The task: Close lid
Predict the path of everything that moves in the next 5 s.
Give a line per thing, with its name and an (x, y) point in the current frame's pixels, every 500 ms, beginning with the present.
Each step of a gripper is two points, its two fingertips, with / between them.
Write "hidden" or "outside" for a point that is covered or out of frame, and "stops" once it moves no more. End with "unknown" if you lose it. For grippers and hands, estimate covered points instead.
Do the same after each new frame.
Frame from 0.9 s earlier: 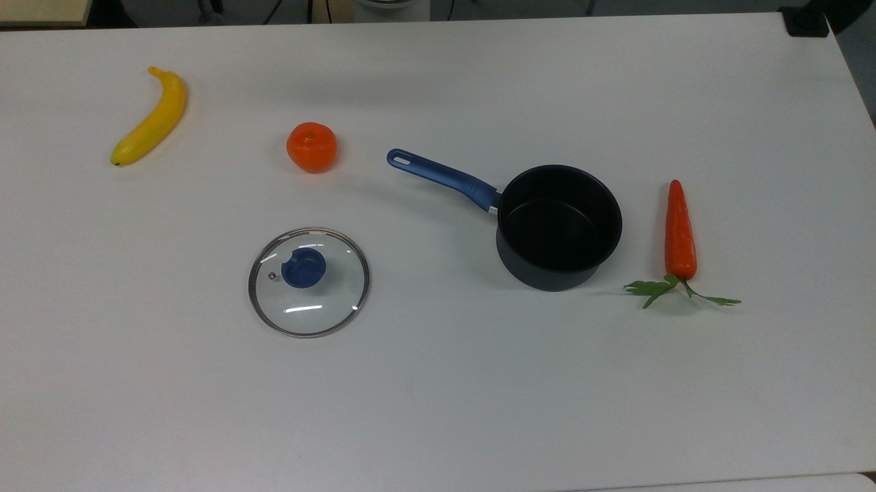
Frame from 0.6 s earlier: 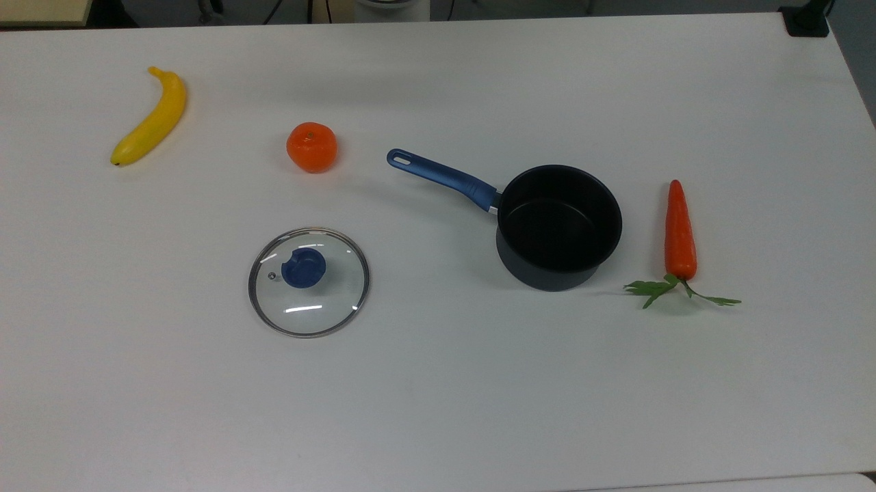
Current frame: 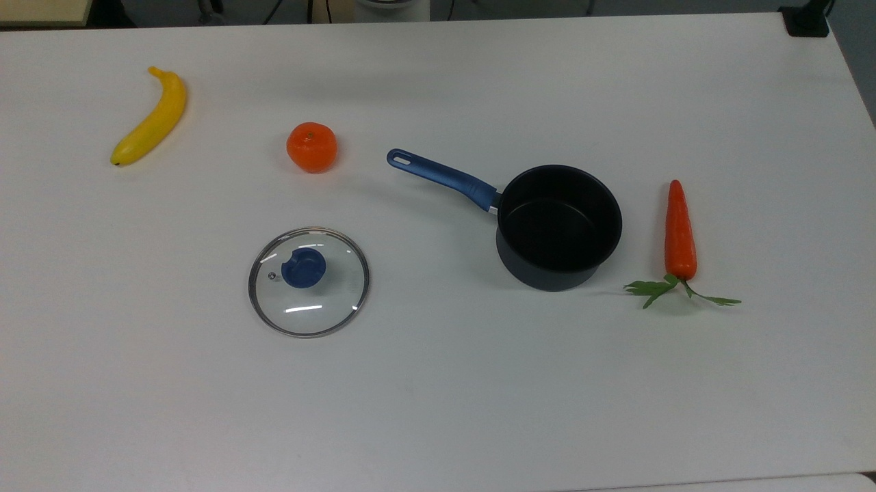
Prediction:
black two-finger robot gripper: outside outside outside (184, 39)/(264, 52) (222, 130)/(295, 149) (260, 216)/(322, 244) (272, 244)/(327, 274) (275, 256)/(326, 285) (275, 260)/(322, 286) (278, 263)/(323, 288) (282, 266)/(318, 288)

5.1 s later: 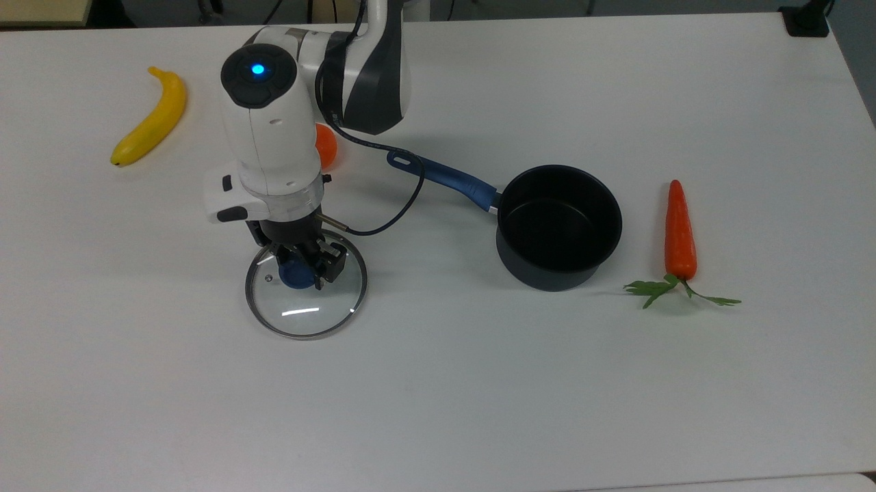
glass lid with blue knob: (307, 283) (299, 250) (357, 227) (470, 216) (536, 210) (554, 216) (555, 223) (567, 218) stops
black two-finger robot gripper: (283, 267)/(318, 288) (271, 228)/(310, 254) (327, 204)/(369, 229) (444, 194)/(490, 215) (514, 183)/(562, 201) (538, 191)/(583, 210) (539, 197)/(582, 216) (552, 192)/(596, 212) (543, 190)/(606, 217) (490, 179)/(564, 205) (371, 113)/(447, 138)

